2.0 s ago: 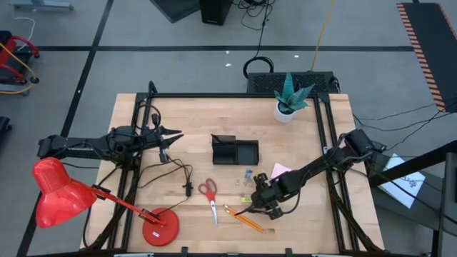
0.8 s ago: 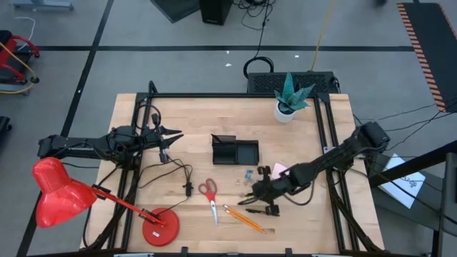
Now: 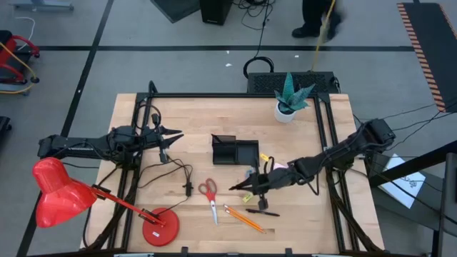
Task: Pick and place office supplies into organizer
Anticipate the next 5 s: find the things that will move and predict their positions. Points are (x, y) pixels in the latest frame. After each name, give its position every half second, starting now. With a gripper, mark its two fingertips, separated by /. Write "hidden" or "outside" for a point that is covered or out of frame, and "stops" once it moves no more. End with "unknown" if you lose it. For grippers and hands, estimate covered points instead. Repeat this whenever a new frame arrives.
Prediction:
black pen: (244, 188) (237, 162) (230, 136) (224, 133) (224, 138) (224, 139) stops
robot's right gripper: (237, 187)/(237, 186) (227, 154)/(227, 153) (224, 136)/(224, 135) (215, 131)/(215, 130) (215, 136)/(215, 135) (216, 139)/(216, 138) (215, 141)/(216, 137) (220, 137)/(221, 131) (241, 158)/(241, 157) (251, 181)/(251, 181) (256, 194)/(256, 194)

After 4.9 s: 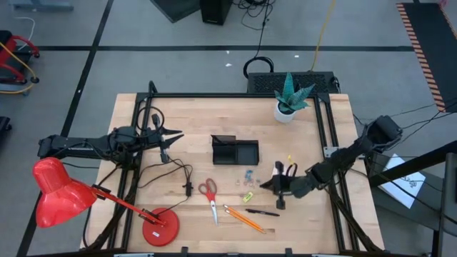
black pen: (262, 213) (262, 213) (262, 213) (262, 213) (262, 213) (262, 213) (262, 213) (262, 213) (259, 207) (252, 194) (239, 175)
robot's right gripper: (259, 187)/(259, 187) (250, 206)/(250, 202) (257, 213)/(257, 202) (254, 220)/(254, 209) (258, 215)/(258, 204) (256, 215)/(256, 205) (255, 215)/(255, 205) (257, 213)/(258, 207) (253, 213)/(253, 211) (242, 191)/(242, 190) (228, 176)/(228, 174)

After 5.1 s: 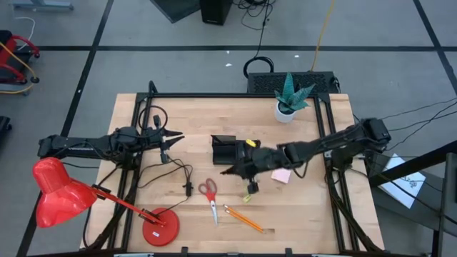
black pen: (236, 171) (230, 143) (227, 139) (223, 135) (222, 134) (223, 137) (224, 139) stops
robot's right gripper: (227, 171)/(227, 170) (227, 146)/(227, 145) (226, 137)/(226, 136) (216, 132)/(216, 131) (211, 133)/(211, 131) (214, 137)/(214, 136) (214, 137)/(215, 134) (214, 136)/(215, 129) (222, 133)/(223, 132) (247, 151)/(247, 151) (265, 143)/(265, 143)

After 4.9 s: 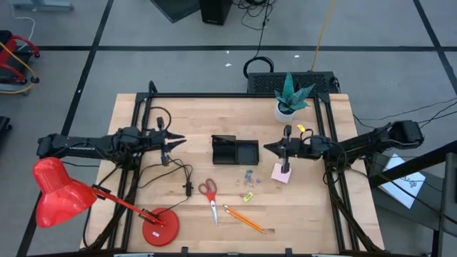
orange pencil: (243, 217) (243, 217) (243, 217) (243, 217) (243, 217) (243, 217) (243, 217) (243, 216) (244, 209) (249, 197) (247, 196)
yellow-green eraser: (248, 197) (248, 197) (248, 197) (248, 197) (248, 197) (248, 197) (248, 197) (248, 197) (248, 196) (249, 189) (250, 188)
robot's left gripper: (187, 138)/(187, 141) (210, 160)/(210, 163) (226, 188)/(226, 191) (226, 203)/(224, 206) (227, 198)/(223, 206) (228, 198)/(222, 209) (230, 200)/(224, 210) (231, 201)/(225, 210) (234, 195)/(232, 199) (229, 189)/(228, 190) (225, 192)/(225, 192)

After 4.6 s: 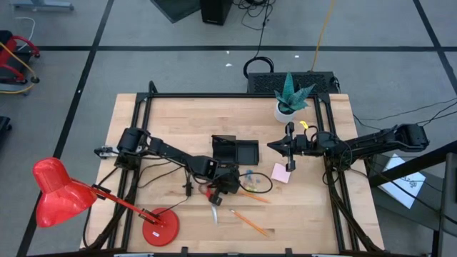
orange pencil: (250, 195) (247, 196) (243, 197) stops
robot's left gripper: (228, 190)/(228, 190) (225, 192)/(225, 192) (229, 194)/(225, 199) (230, 181)/(227, 187) (205, 163)/(205, 164) (191, 153)/(191, 156) stops
robot's right gripper: (267, 144)/(267, 144) (267, 144)/(267, 144) (267, 146)/(267, 143) (265, 148)/(265, 144) (258, 166)/(257, 161) (239, 186)/(239, 177) (233, 194)/(235, 183) (236, 199)/(238, 190) (245, 201)/(246, 192) (245, 205)/(246, 199) (245, 200)/(245, 199)

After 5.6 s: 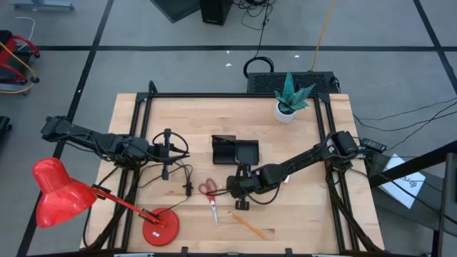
orange pencil: (237, 190) (228, 178) (230, 157) (233, 135) (233, 135) (231, 138) (227, 140) (225, 139) stops
robot's right gripper: (232, 188)/(232, 187) (214, 173)/(214, 173) (207, 146)/(207, 146) (224, 131)/(224, 130) (223, 132)/(223, 131) (223, 132)/(223, 131) (217, 137)/(217, 136) (219, 136)/(219, 136) (219, 136)/(219, 135) (218, 139)/(219, 136) (219, 137)/(221, 131)

